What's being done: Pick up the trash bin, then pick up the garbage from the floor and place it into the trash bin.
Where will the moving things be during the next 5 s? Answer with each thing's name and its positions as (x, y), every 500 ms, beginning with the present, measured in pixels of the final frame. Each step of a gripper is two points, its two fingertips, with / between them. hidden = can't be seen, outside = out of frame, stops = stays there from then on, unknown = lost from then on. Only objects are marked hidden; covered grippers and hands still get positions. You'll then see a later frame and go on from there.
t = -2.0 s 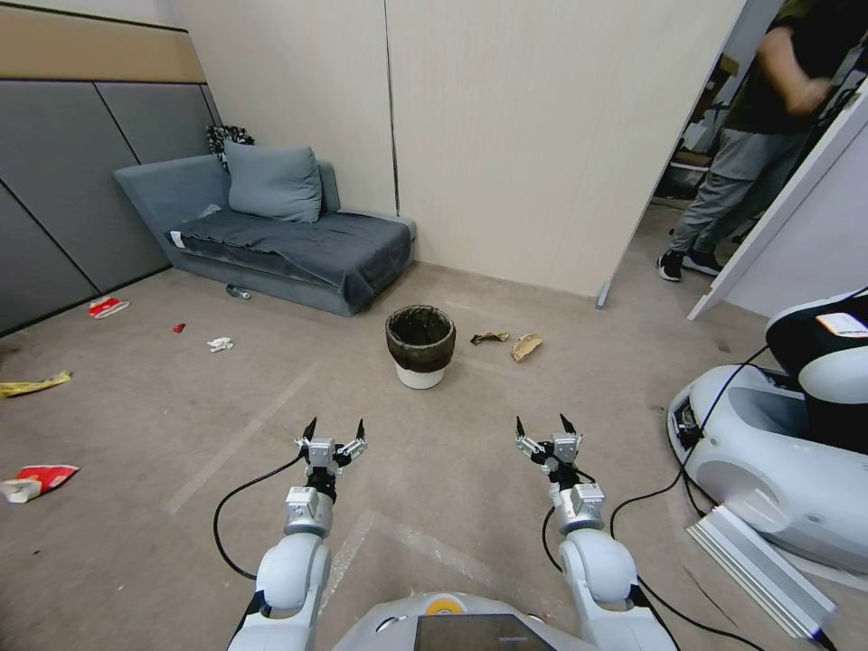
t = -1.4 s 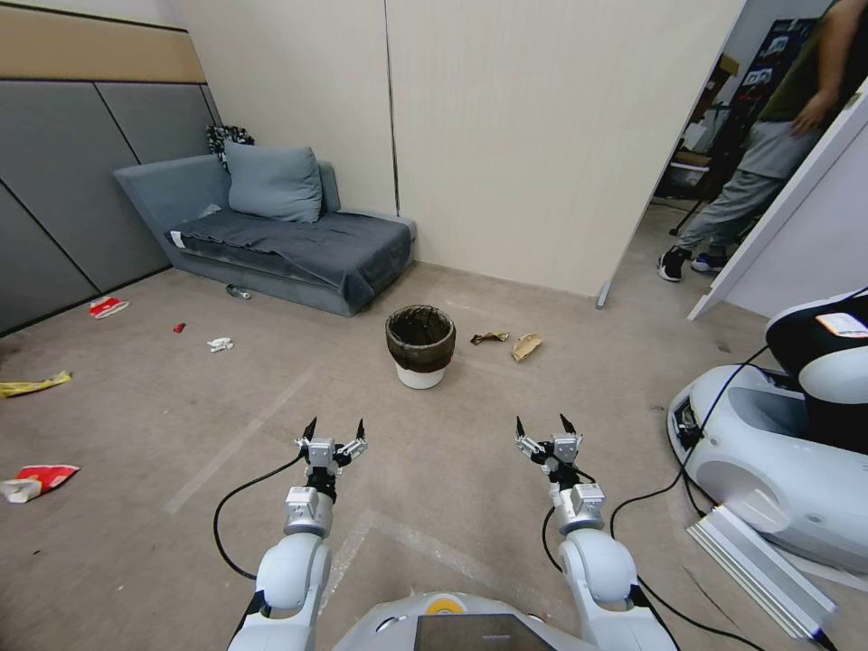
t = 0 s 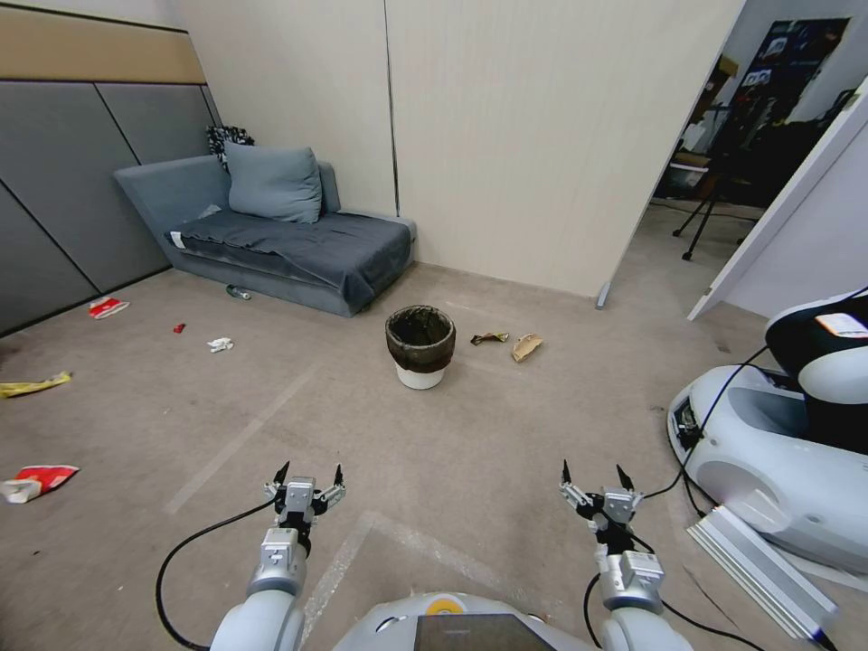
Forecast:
white trash bin with black liner: (420, 346) (420, 346) (420, 348) (420, 357) (420, 373) (420, 394) (419, 415) (420, 439) (420, 463) stops
crumpled brown paper bag: (526, 347) (526, 347) (527, 349) (531, 357) (536, 370) (542, 388) (549, 405) (558, 426) (566, 445) stops
colorful snack wrapper: (490, 338) (490, 338) (490, 340) (492, 347) (495, 359) (500, 374) (504, 390) (509, 408) (514, 424) stops
robot's left gripper: (291, 465)/(341, 467) (291, 462)/(341, 464) (292, 455)/(342, 457) (294, 455)/(343, 458) (295, 456)/(344, 459) (295, 457)/(344, 459) (295, 457)/(344, 460) (295, 457)/(344, 460) (296, 457)/(345, 460) (333, 437)/(376, 448) (356, 430)/(397, 440)

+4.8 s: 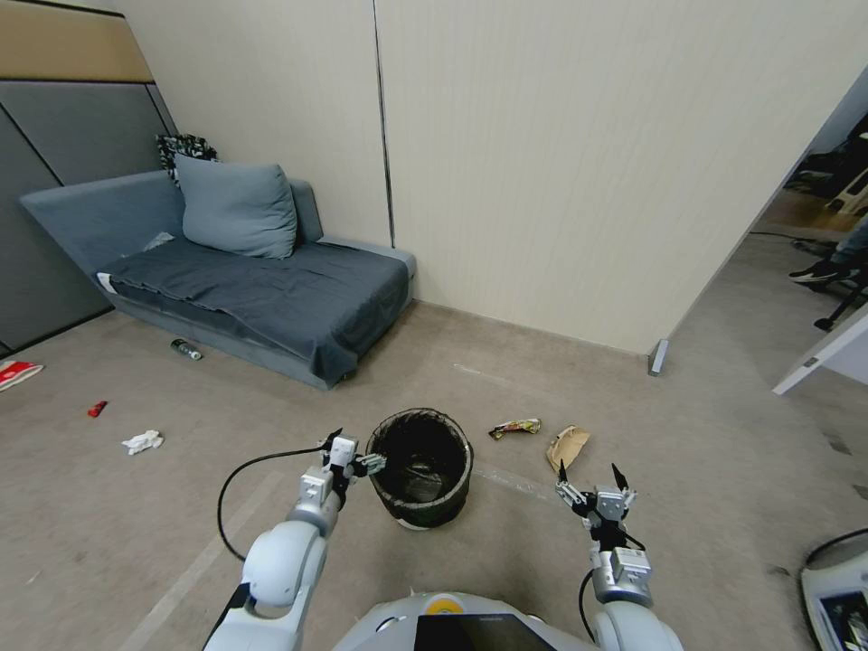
white trash bin with black liner: (420, 468) (420, 468) (420, 468) (420, 468) (419, 468) (419, 466) (419, 464) (414, 458) (410, 445) stops
robot's left gripper: (348, 431)/(390, 442) (361, 433)/(401, 442) (357, 436)/(395, 441) (358, 437)/(395, 441) (359, 442)/(396, 446) (370, 445)/(390, 447) (377, 445)/(380, 445) (371, 439)/(373, 439) (367, 420)/(368, 420) stops

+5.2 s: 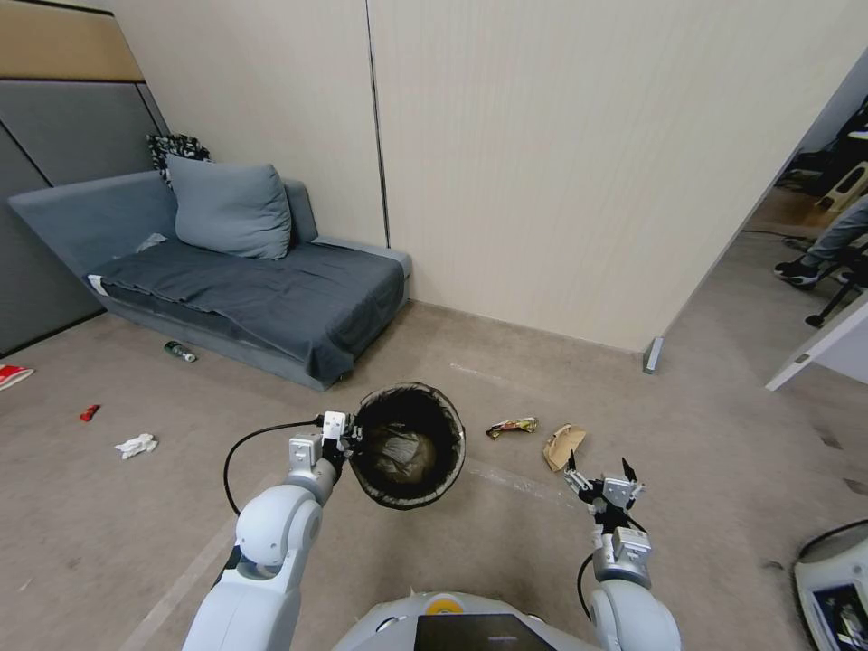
crumpled brown paper bag: (563, 446) (563, 446) (568, 458) (572, 472) (578, 486) (583, 503) (587, 515) stops
colorful snack wrapper: (511, 426) (511, 426) (514, 437) (517, 448) (521, 460) (524, 472) (526, 482) stops
robot's right gripper: (621, 461)/(569, 453) (623, 461)/(570, 453) (623, 462)/(571, 453) (624, 462)/(572, 453) (624, 462)/(572, 453) (624, 462)/(572, 454) (623, 463)/(572, 454) (629, 467)/(578, 455) (623, 475)/(577, 460) (614, 496)/(574, 475) (611, 511)/(573, 489)

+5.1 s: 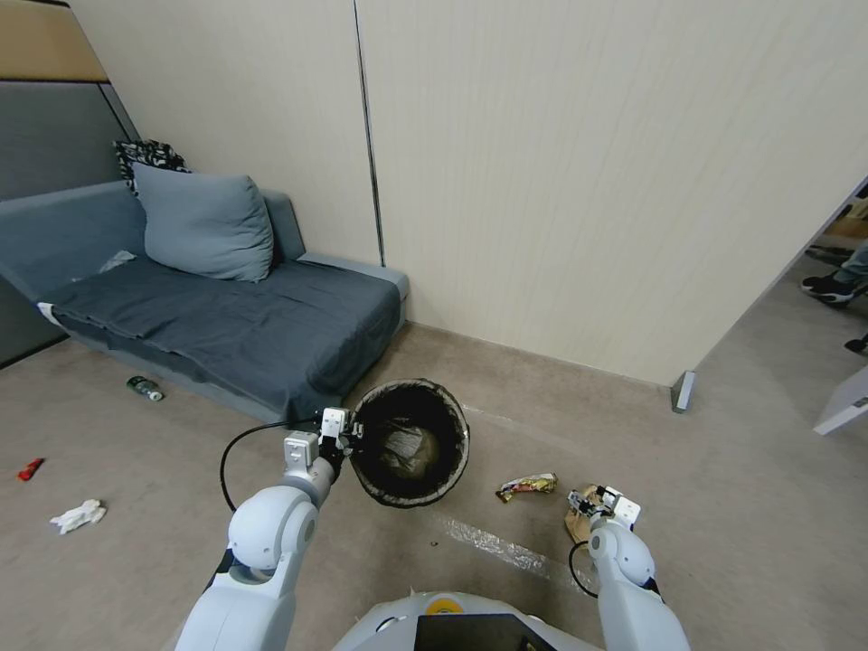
crumpled brown paper bag: (589, 518) (589, 518) (588, 518) (588, 517) (587, 516) (592, 505) (599, 488) (617, 420) (554, 401) (492, 382) (452, 387)
robot's right gripper: (611, 514)/(574, 492) (610, 523)/(573, 501) (604, 516)/(568, 497) (596, 511)/(569, 497) (585, 504)/(577, 500) (581, 502)/(580, 502) (590, 486)/(590, 486) (608, 422)/(608, 422) (566, 372)/(566, 372) (479, 362)/(479, 363) (435, 376)/(435, 376)

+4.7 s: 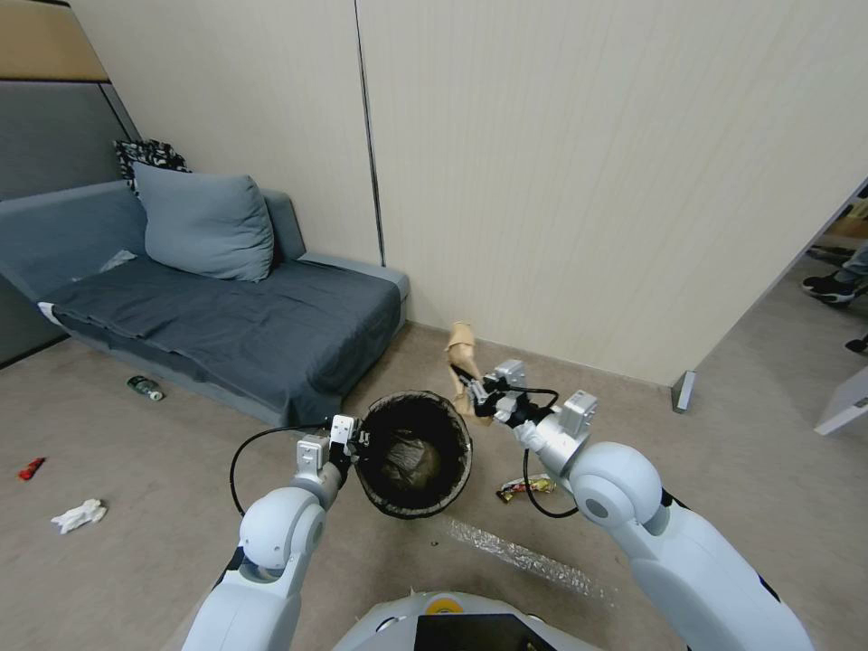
crumpled brown paper bag: (467, 374) (443, 396) (429, 416) (429, 438) (420, 458) (408, 468) stops
robot's right gripper: (455, 367)/(455, 367) (421, 385)/(421, 385) (413, 417)/(413, 417) (422, 430)/(406, 441) (436, 420)/(400, 447) (444, 394)/(403, 423) (502, 346)/(457, 367) (579, 358)/(532, 360) (579, 423)/(538, 410) (555, 479)/(522, 458) (547, 493)/(516, 471)

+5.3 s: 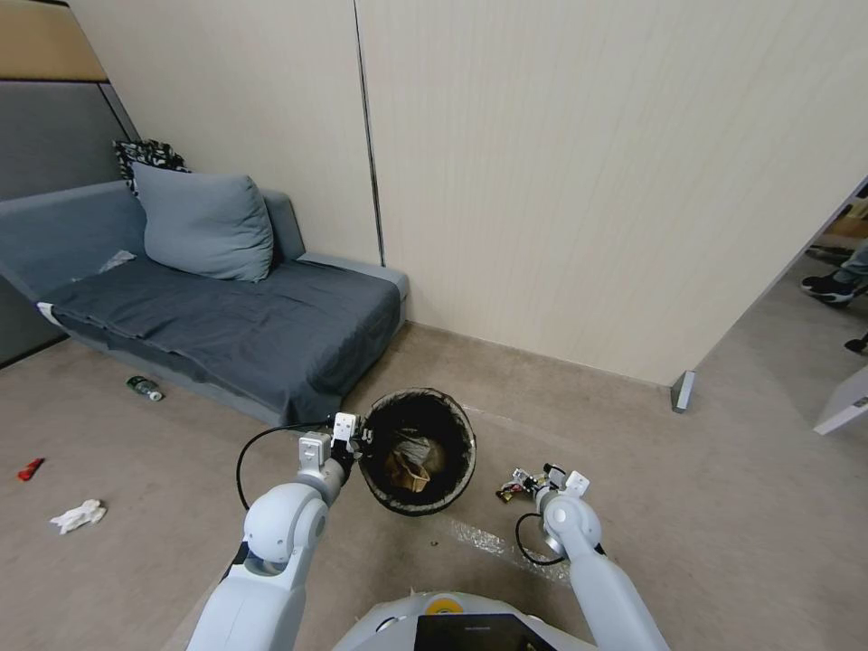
colorful snack wrapper: (528, 486) (528, 486) (527, 486) (526, 489) (526, 492) (525, 484) (525, 488) (525, 488) (525, 488) (534, 478) (554, 454)
robot's right gripper: (544, 494)/(515, 471) (545, 483)/(516, 460) (546, 484)/(518, 462) (550, 489)/(522, 466) (551, 494)/(523, 471) (555, 492)/(525, 469) (559, 500)/(529, 477) (551, 497)/(521, 474) (544, 497)/(520, 478) (532, 490)/(525, 485) (537, 478)/(537, 478)

